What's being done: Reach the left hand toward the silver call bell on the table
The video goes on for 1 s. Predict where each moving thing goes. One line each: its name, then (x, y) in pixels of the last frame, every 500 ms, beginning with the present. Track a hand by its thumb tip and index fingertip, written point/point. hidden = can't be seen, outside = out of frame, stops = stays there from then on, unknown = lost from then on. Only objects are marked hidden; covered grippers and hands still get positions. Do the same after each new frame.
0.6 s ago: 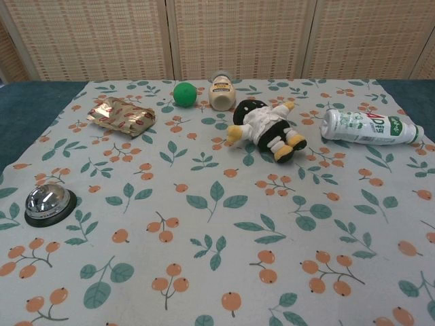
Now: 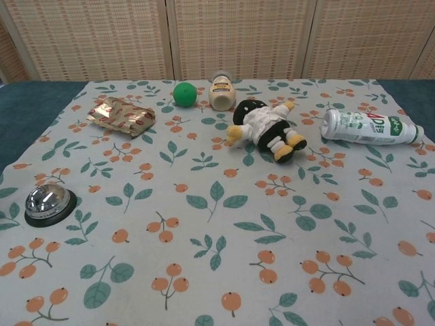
robot hand: outside (22, 181)/(70, 149) (38, 206)/(83, 176)

